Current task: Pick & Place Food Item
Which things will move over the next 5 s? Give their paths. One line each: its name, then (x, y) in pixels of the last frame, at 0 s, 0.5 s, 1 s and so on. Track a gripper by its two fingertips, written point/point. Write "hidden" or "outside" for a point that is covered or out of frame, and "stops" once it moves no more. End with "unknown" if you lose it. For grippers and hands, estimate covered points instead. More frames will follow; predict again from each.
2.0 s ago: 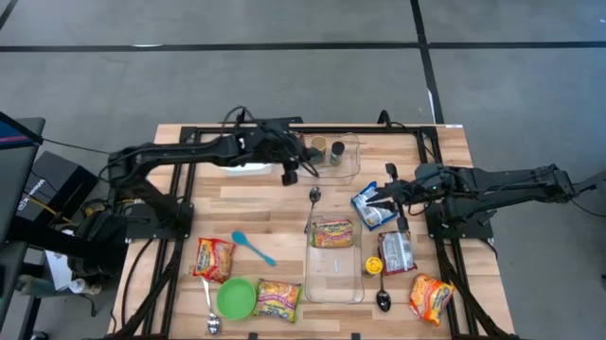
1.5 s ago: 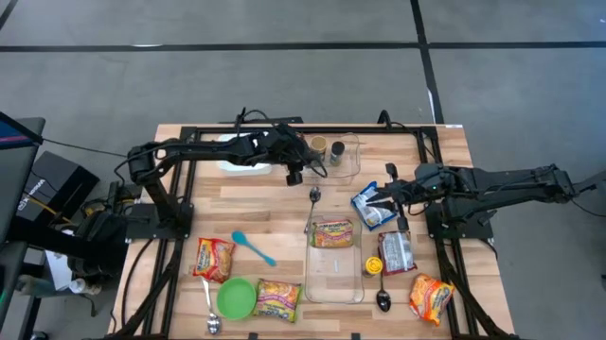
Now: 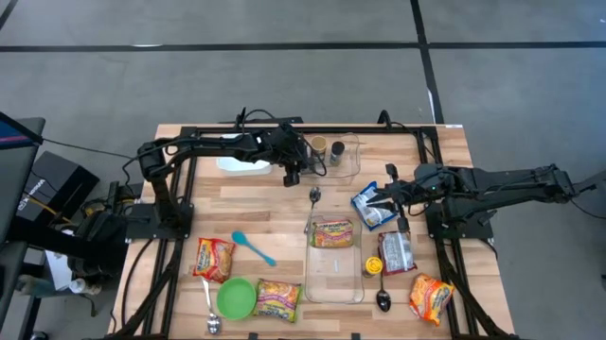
robot's left gripper: (305, 161)/(305, 169) (305, 160)/(306, 169) (307, 158)/(308, 170) (309, 157)/(311, 168) (310, 155)/(312, 167) (305, 138)/(307, 148) (279, 141)/(280, 147) (260, 149)/(261, 152) (256, 141)/(256, 144) (260, 129)/(261, 132) (260, 127)/(261, 130)

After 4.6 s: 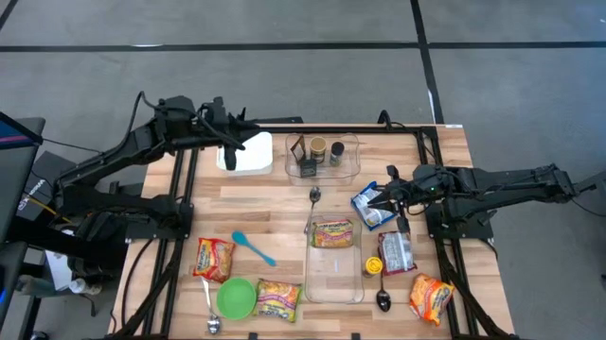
robot's right gripper: (368, 206)/(368, 204) (368, 206)/(368, 204) (370, 210)/(370, 209) (376, 230)/(376, 228) (387, 252)/(386, 250) (396, 264)/(395, 262) (387, 262)/(387, 262) (384, 262)/(384, 261) (385, 267)/(385, 266) (384, 272)/(380, 253) (383, 272)/(378, 250)

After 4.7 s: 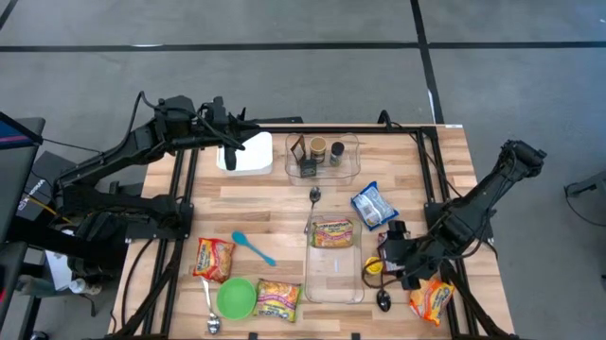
robot's right gripper: (383, 272)/(378, 250) (383, 272)/(378, 249) (378, 273)/(374, 251) (375, 278)/(371, 256) (370, 275)/(367, 254) (370, 275)/(368, 257) (370, 273)/(368, 259) (370, 273)/(368, 259) (370, 272)/(368, 259) (370, 272)/(368, 259) (377, 284)/(375, 270)

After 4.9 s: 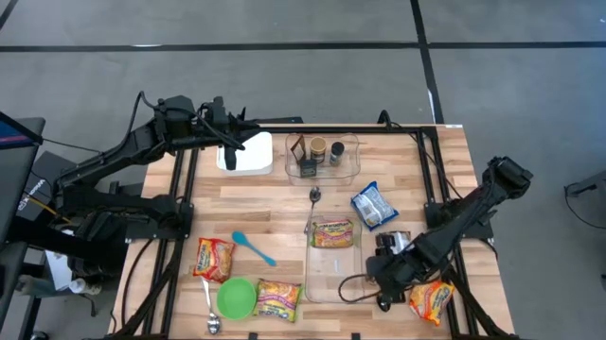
yellow-lidded spice jar: (374, 273) (371, 284) (370, 288) (369, 288) (363, 281) (353, 253) (341, 202) (336, 163) (340, 147) (337, 150) (334, 153)
robot's right gripper: (375, 280)/(373, 266) (377, 297)/(373, 281) (373, 297)/(369, 281) (373, 297)/(369, 281) (371, 294)/(367, 278) (351, 266)/(349, 250) (334, 212)/(334, 198) (338, 162)/(342, 152) (335, 149)/(341, 141) (332, 153)/(338, 145) (331, 158)/(338, 150)

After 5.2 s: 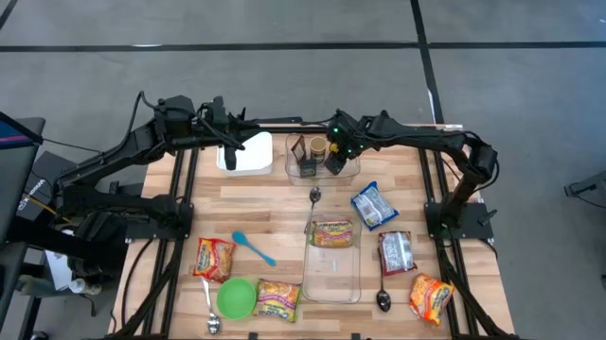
yellow-lidded spice jar: (333, 154) (333, 155) (333, 155) (330, 158) (328, 162) (327, 164) stops
robot's right gripper: (332, 159)/(339, 152) (331, 156)/(339, 149) (332, 158)/(341, 152) (330, 164)/(338, 158) (328, 164)/(337, 158) (328, 167)/(336, 161) (326, 168)/(335, 161) stops

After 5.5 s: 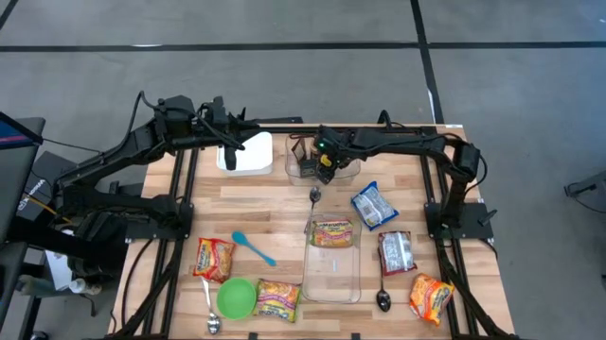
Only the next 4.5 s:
robot's right gripper: (323, 171)/(334, 158) (324, 167)/(335, 154) (325, 159)/(336, 143) (337, 170)/(346, 153) (356, 183)/(362, 165) (369, 195)/(373, 176) (371, 195)/(375, 177) (389, 232)/(391, 218) (397, 245)/(401, 231) (390, 240)/(394, 222)

